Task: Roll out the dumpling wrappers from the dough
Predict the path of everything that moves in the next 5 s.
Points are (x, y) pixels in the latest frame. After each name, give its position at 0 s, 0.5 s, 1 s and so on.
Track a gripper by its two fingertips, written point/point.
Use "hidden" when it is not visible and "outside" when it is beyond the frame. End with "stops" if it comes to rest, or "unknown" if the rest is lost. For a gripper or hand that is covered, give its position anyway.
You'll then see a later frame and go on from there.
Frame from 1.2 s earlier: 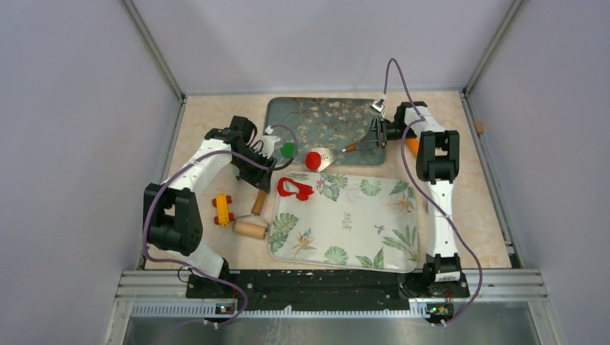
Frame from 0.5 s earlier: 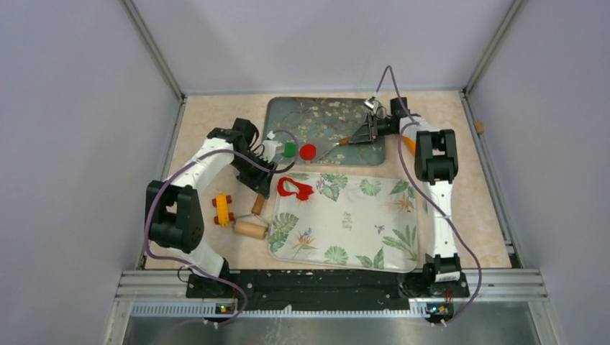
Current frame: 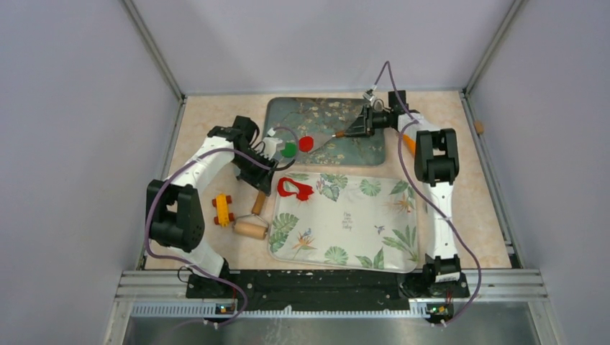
red dough disc: (306, 144) (306, 142) (314, 145) (322, 147) stops
metal spatula with wooden handle: (325, 143) (321, 135) (331, 144) (340, 152) (346, 152) (349, 145) (366, 134) (423, 137) (456, 171) (457, 184) (456, 185)
robot's left gripper: (262, 190)/(270, 194) (267, 184)/(275, 189) (272, 178)/(280, 182) (271, 184)/(279, 189) (273, 185)/(281, 189) (274, 186)/(282, 190) (276, 184)/(284, 188) (280, 173)/(288, 176) (280, 171)/(288, 175) (273, 168)/(282, 171) (247, 160)/(269, 164)
robot's right gripper: (343, 134)/(344, 136) (339, 131)/(343, 129) (356, 138)/(360, 136) (357, 157)/(360, 158) (353, 159)/(356, 163) (353, 150)/(355, 155) (377, 144)/(379, 150) (431, 153)/(433, 157) (457, 187)/(460, 192) (459, 196)/(470, 213) (458, 176)/(485, 184)

